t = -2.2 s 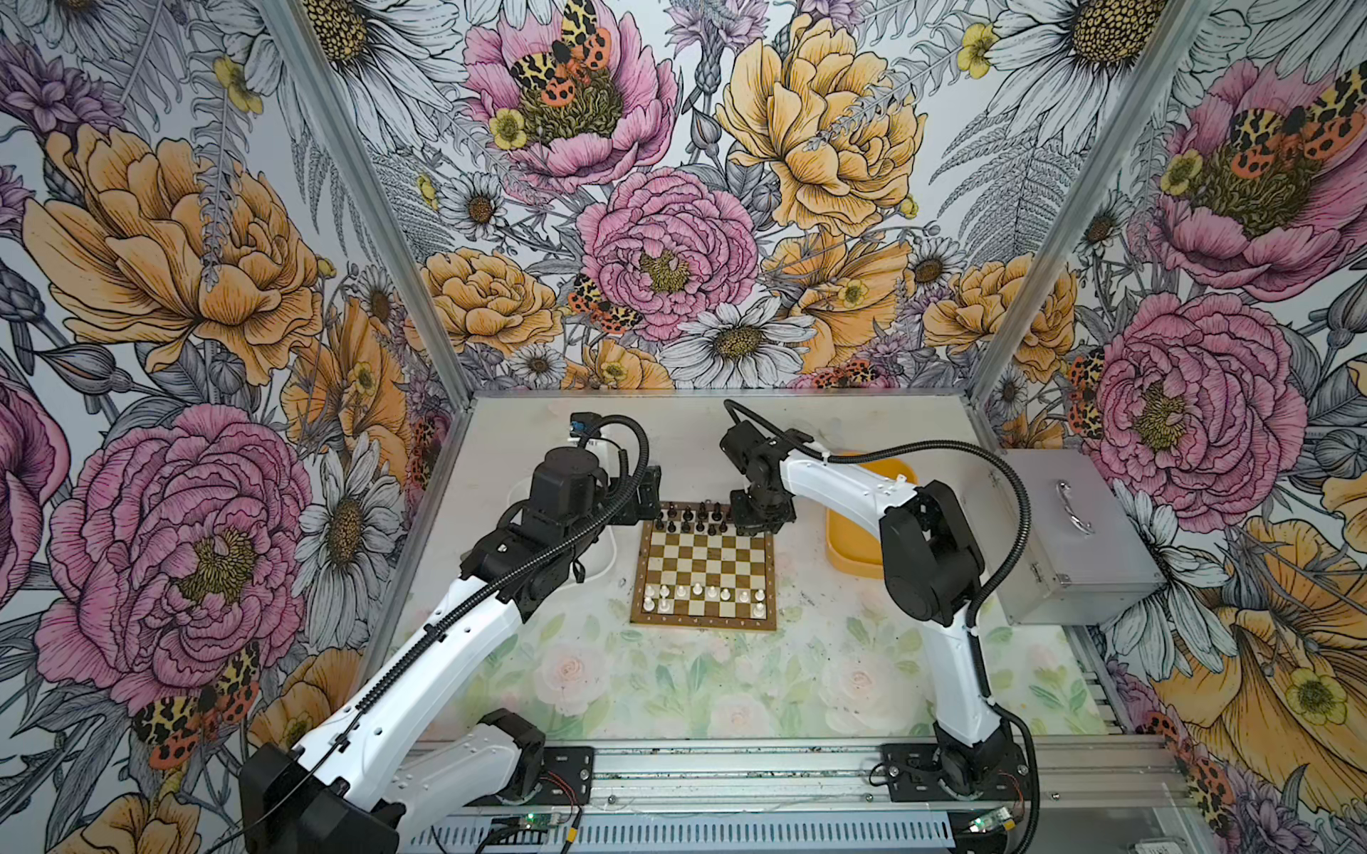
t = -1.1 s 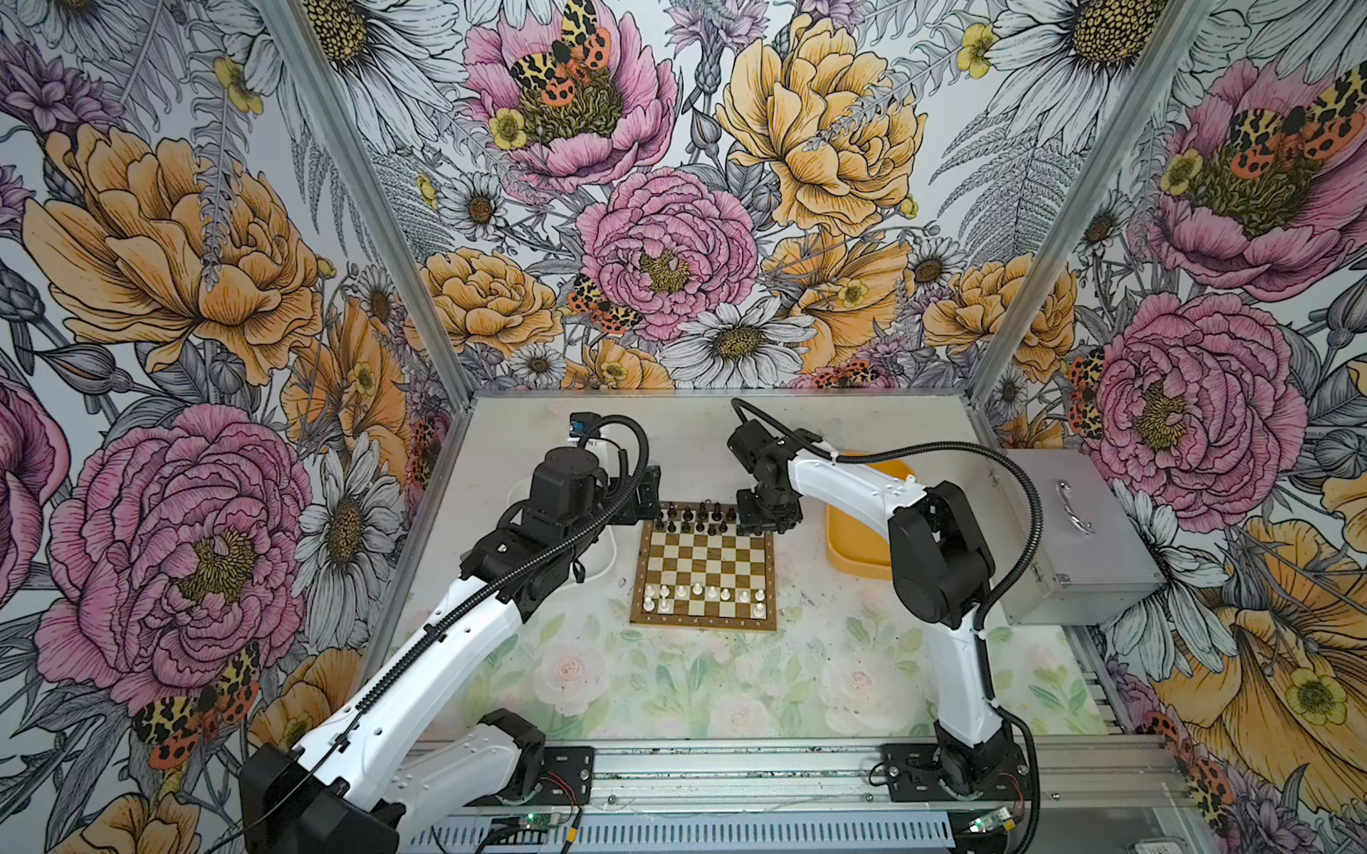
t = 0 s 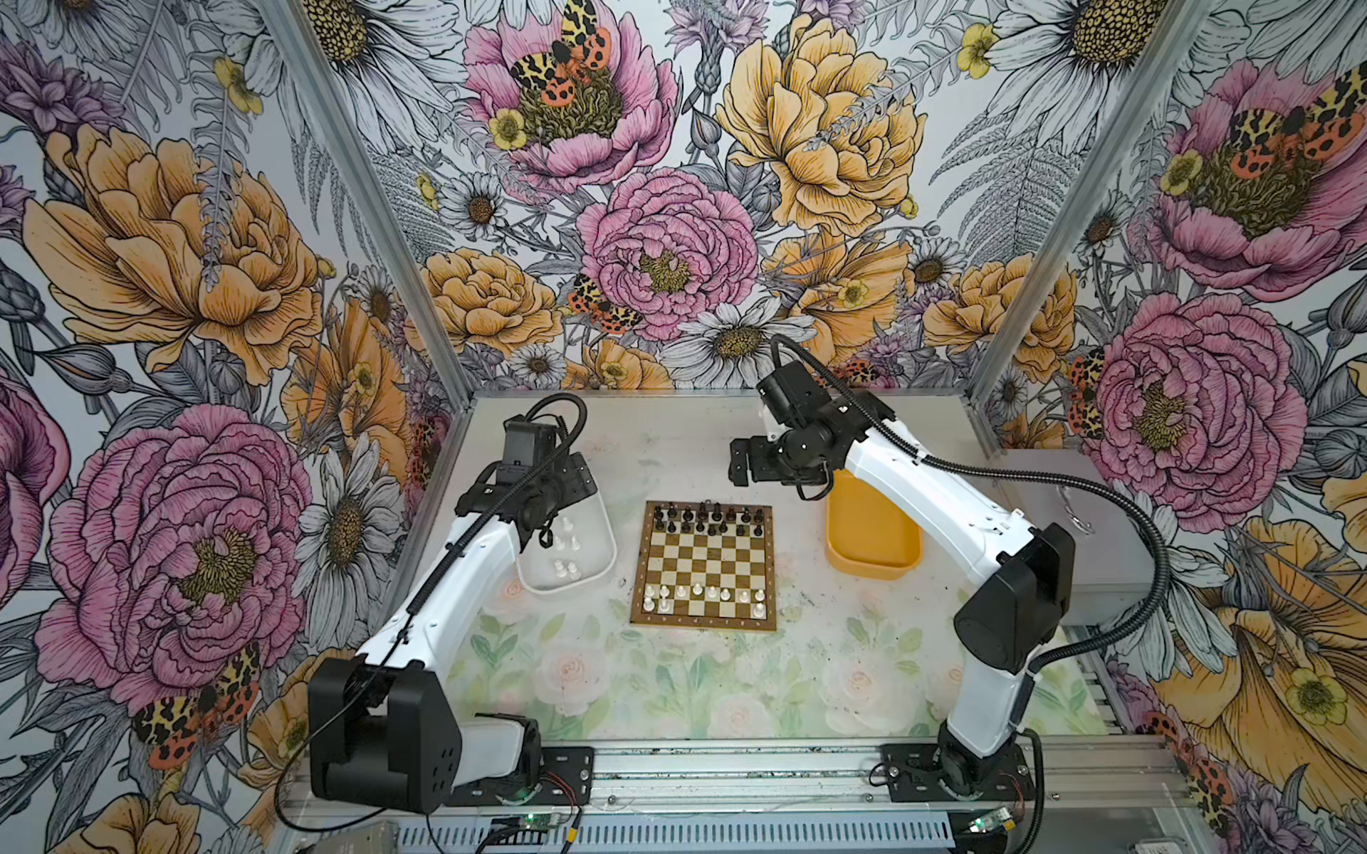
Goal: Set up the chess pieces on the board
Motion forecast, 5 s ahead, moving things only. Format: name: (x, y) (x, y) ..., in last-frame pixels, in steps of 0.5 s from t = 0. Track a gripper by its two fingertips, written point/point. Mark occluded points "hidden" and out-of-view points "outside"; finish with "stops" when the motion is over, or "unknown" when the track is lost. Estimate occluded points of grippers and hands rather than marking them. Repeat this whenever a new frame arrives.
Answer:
left gripper: (575, 502)/(590, 495) (567, 516)/(582, 510) (560, 522)/(575, 515) stops
right gripper: (735, 483)/(735, 457) (729, 459)/(731, 436) (697, 470)/(696, 447) (680, 472)/(679, 448) (680, 465)/(680, 442) (685, 466)/(684, 442) (691, 470)/(689, 445) (696, 473)/(694, 447) stops

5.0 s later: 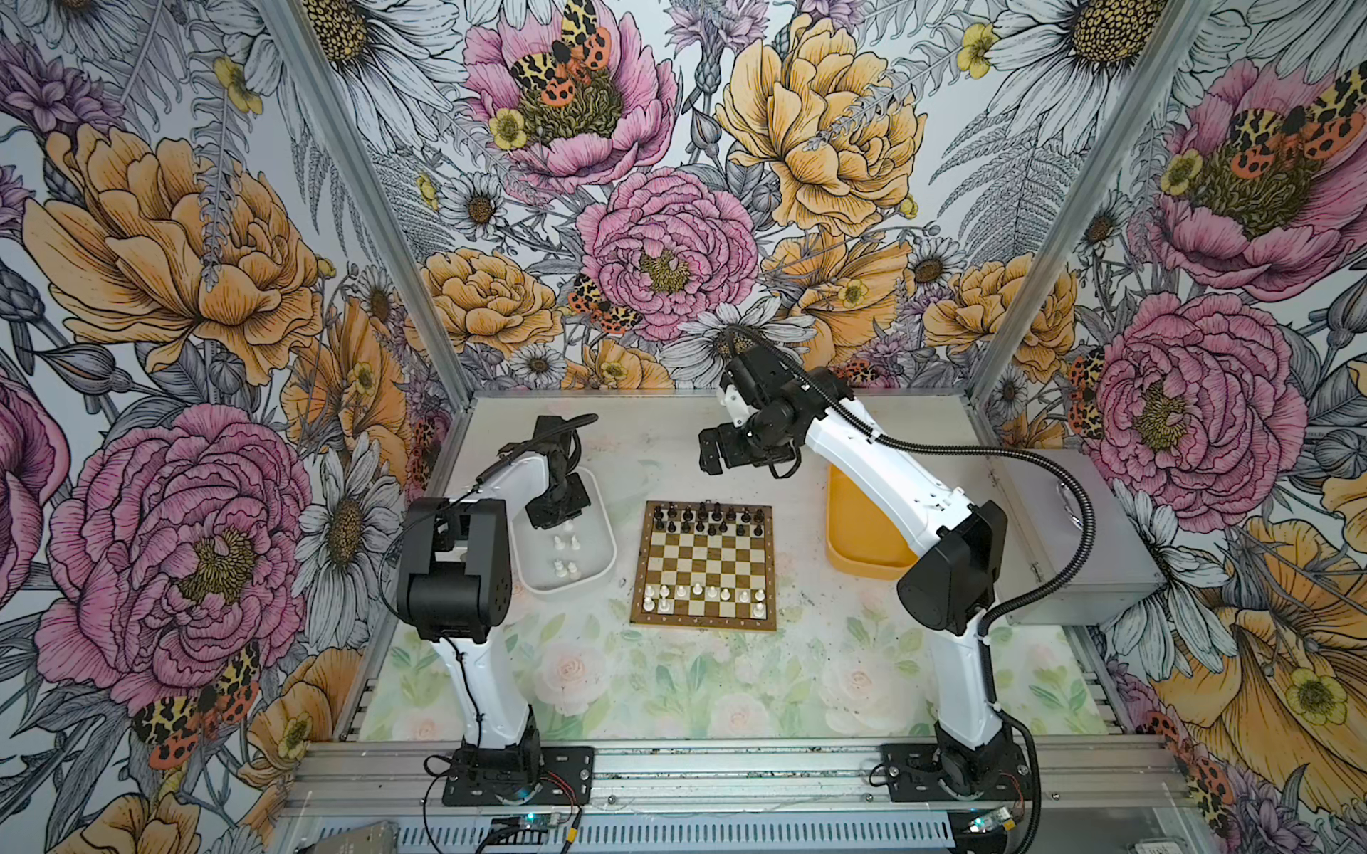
white chess piece: (566, 521) (566, 521) (565, 517) (566, 507) (572, 497) (581, 497) hidden hidden hidden hidden hidden
left gripper: (562, 521)/(572, 517) (562, 521)/(570, 517) (561, 517)/(570, 512) (562, 505)/(570, 501) (568, 495)/(577, 491) (589, 499)/(597, 495) (621, 526)/(630, 525) (652, 573)/(661, 573) (675, 608)/(683, 608) stops
right gripper: (705, 472)/(703, 446) (705, 472)/(703, 446) (705, 472)/(703, 446) (705, 472)/(703, 446) (705, 472)/(703, 446) (714, 475)/(712, 450) (744, 492)/(742, 467) (778, 522)/(775, 497) (805, 553)/(801, 529) stops

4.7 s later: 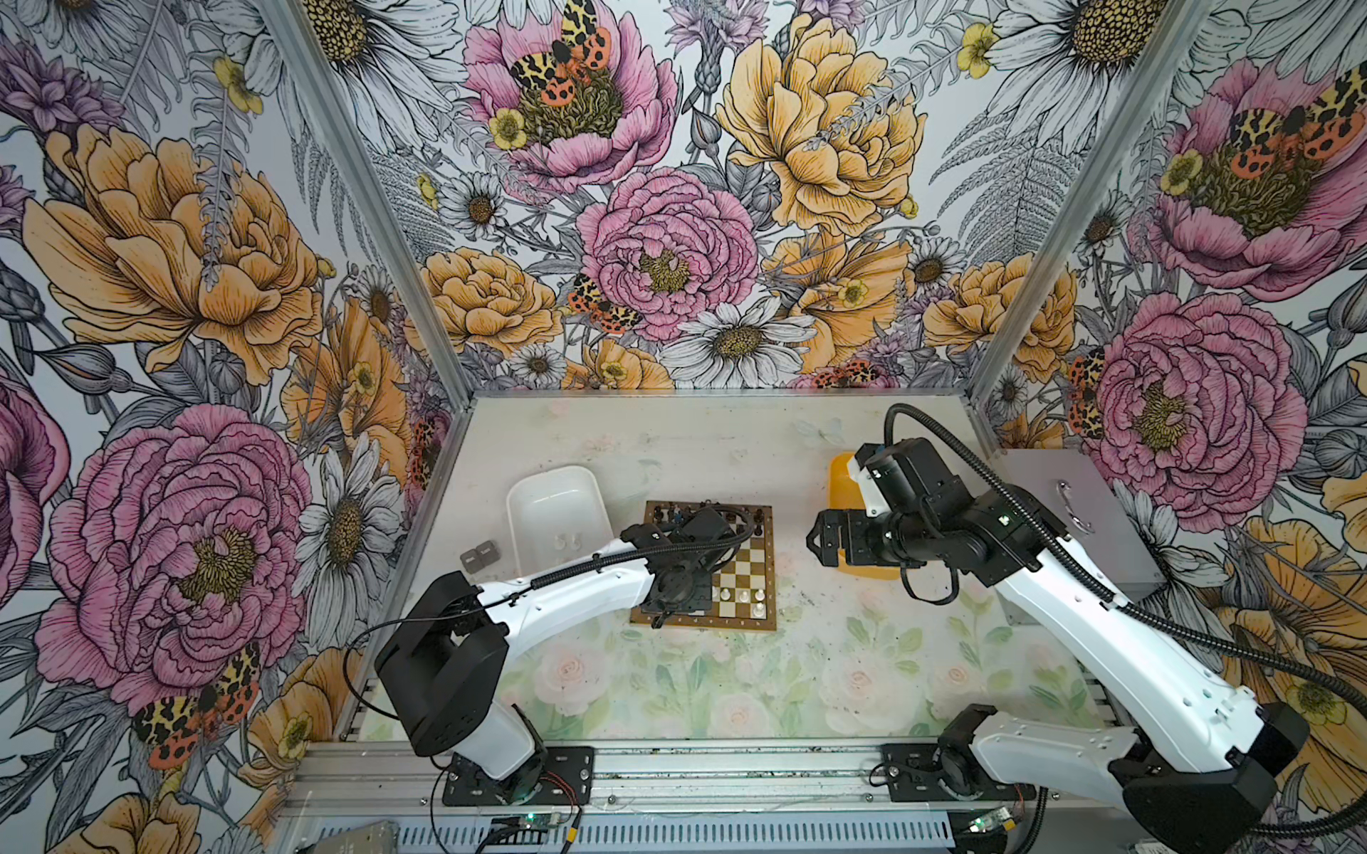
left gripper: (673, 608)/(681, 608) (669, 608)/(677, 608) (664, 604)/(673, 604) (663, 603)/(671, 603) (662, 602)/(671, 602) (661, 600)/(674, 600) (651, 584)/(664, 583) (577, 559)/(590, 554) (551, 544)/(564, 537) stops
right gripper: (814, 557)/(810, 532) (814, 557)/(810, 532) (814, 557)/(810, 532) (816, 559)/(812, 534) (818, 559)/(814, 536) (818, 559)/(814, 535) (811, 552)/(807, 526) (767, 513)/(765, 487) (746, 492)/(744, 467) stops

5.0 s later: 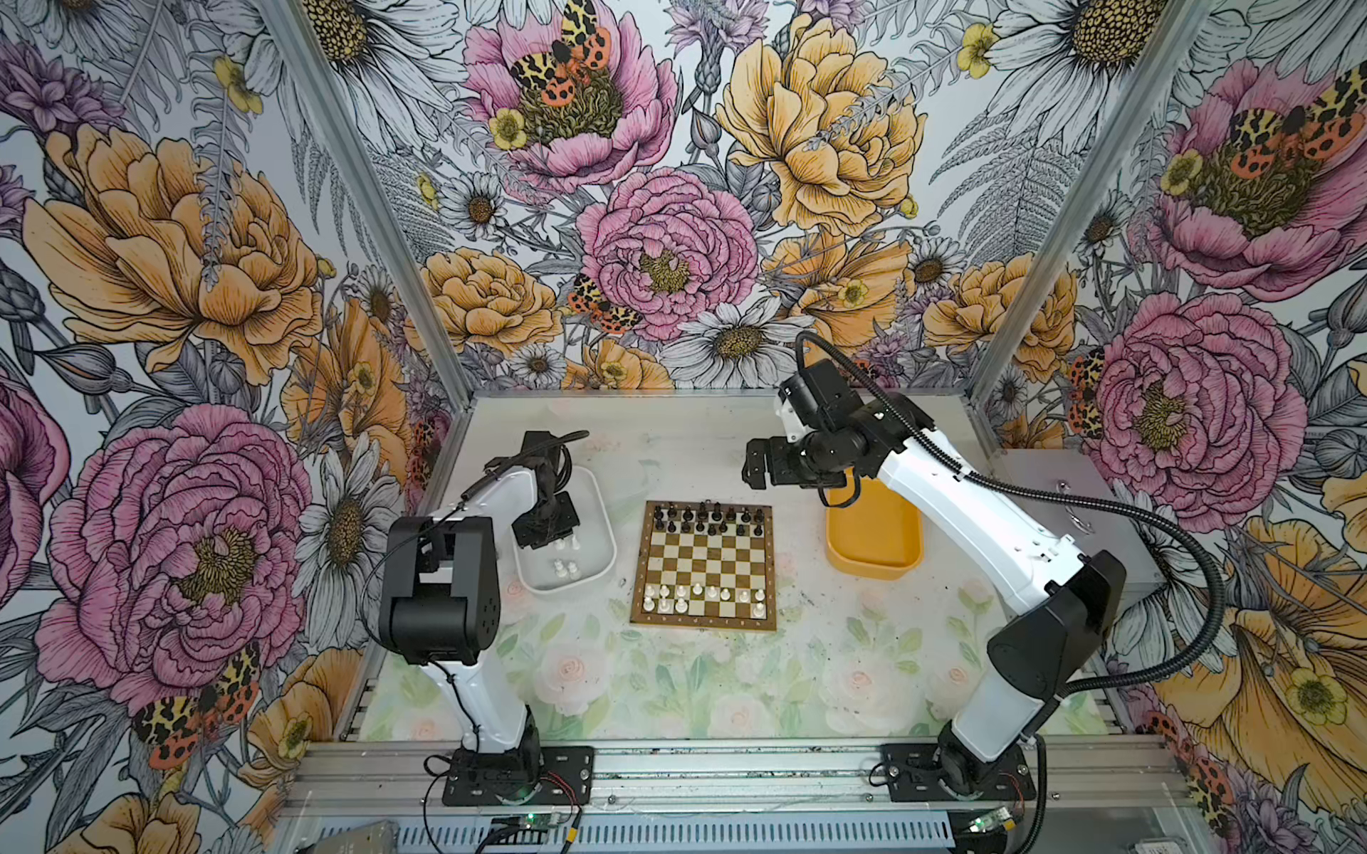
left gripper: (551, 540)/(564, 536) (553, 540)/(562, 536) (552, 537)/(560, 533) (574, 519)/(582, 515) (635, 551)/(644, 550) (703, 596)/(711, 596) (729, 610)/(738, 610) (728, 610)/(737, 610) (727, 606)/(736, 606) stops
right gripper: (748, 485)/(745, 459) (751, 483)/(750, 457) (756, 484)/(755, 458) (767, 493)/(765, 468) (800, 530)/(796, 505) (832, 568)/(827, 544) (846, 584)/(842, 560) stops

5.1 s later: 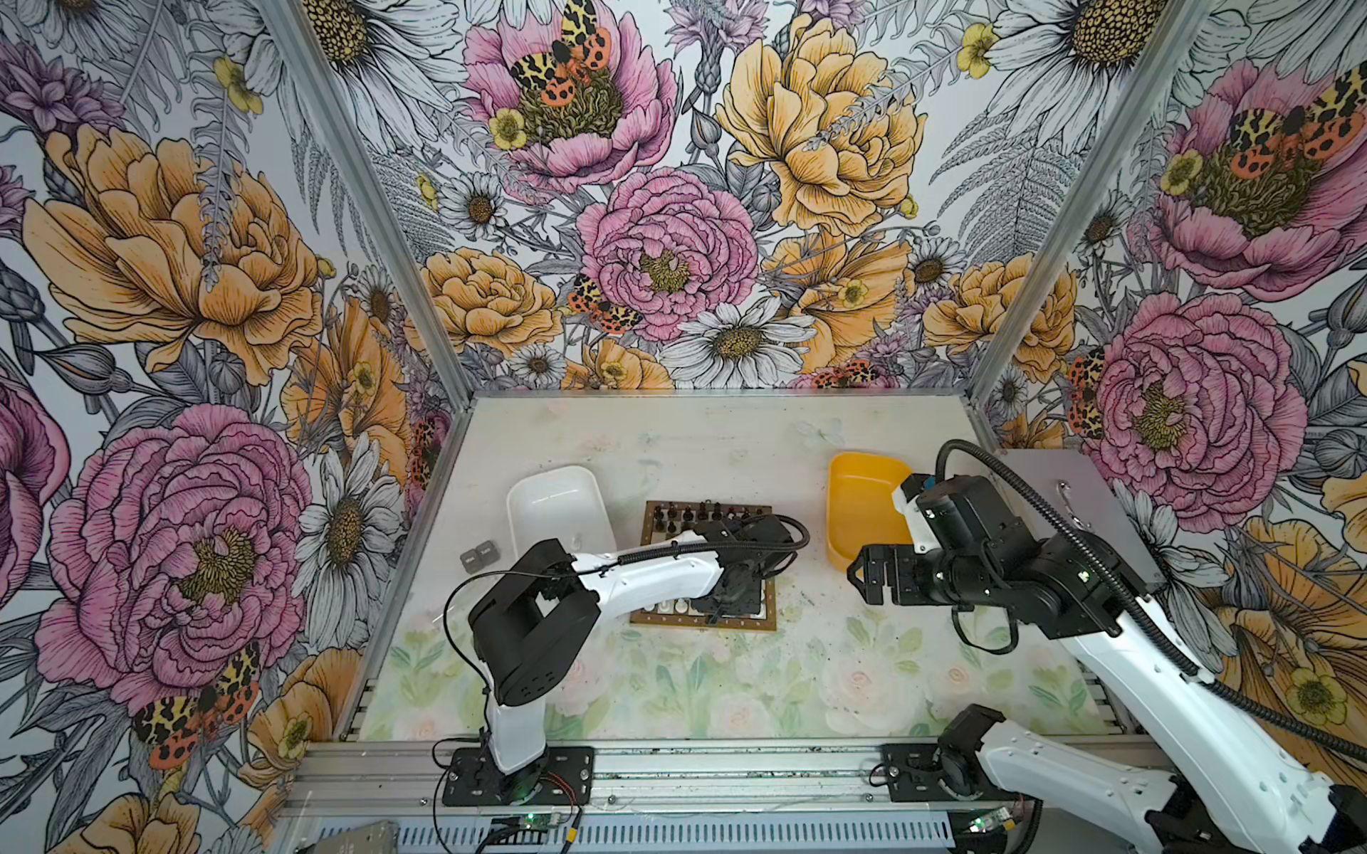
left gripper: (722, 596)/(733, 596) (720, 596)/(733, 596) (673, 582)/(685, 581) (602, 562)/(615, 558) (565, 549)/(578, 545) (567, 545)/(580, 541) (568, 542)/(581, 538) (569, 542)/(580, 538) (570, 541)/(579, 537) (576, 538)/(584, 534) (654, 548)/(663, 548)
right gripper: (854, 589)/(850, 566) (854, 589)/(850, 566) (822, 562)/(818, 538) (774, 521)/(771, 496) (745, 494)/(742, 468) (746, 487)/(744, 462) (750, 485)/(748, 459) (751, 485)/(748, 459) (753, 485)/(751, 460) (758, 489)/(756, 464) (793, 528)/(789, 505)

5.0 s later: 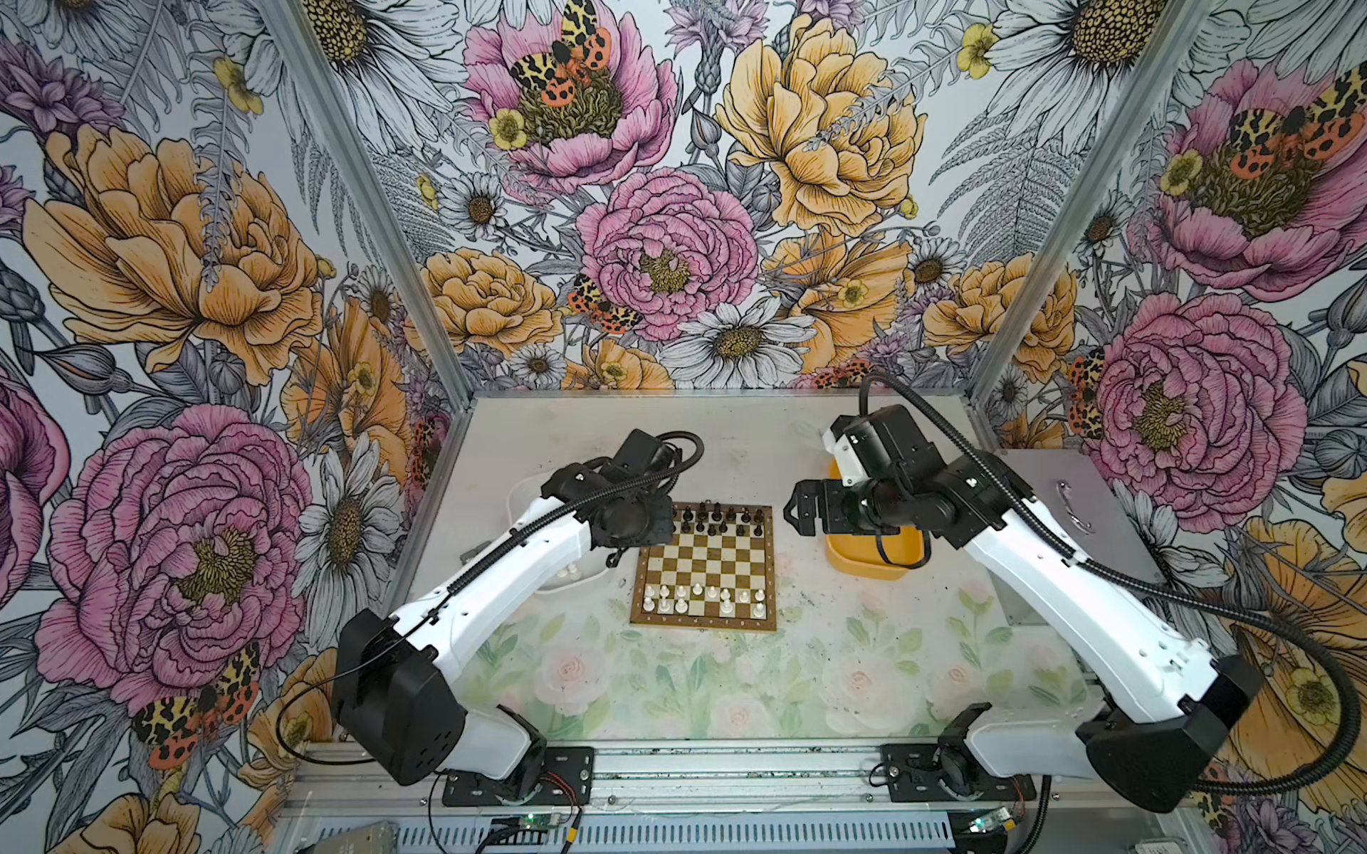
left gripper: (649, 542)/(658, 542) (724, 621)/(733, 621) (731, 618)/(739, 618) (738, 615)/(746, 615) (743, 612)/(752, 612) (739, 609)/(750, 609) (737, 608)/(749, 608) (710, 581)/(722, 580) (604, 548)/(616, 544) (561, 566)/(574, 559) (566, 566)/(579, 559)
right gripper: (790, 525)/(786, 502) (835, 572)/(831, 549) (846, 578)/(842, 554) (856, 583)/(852, 559) (865, 587)/(861, 563) (867, 585)/(863, 562) (867, 585)/(862, 561) (854, 575)/(848, 551) (797, 532)/(793, 506) (756, 501)/(754, 476) (752, 497)/(752, 472)

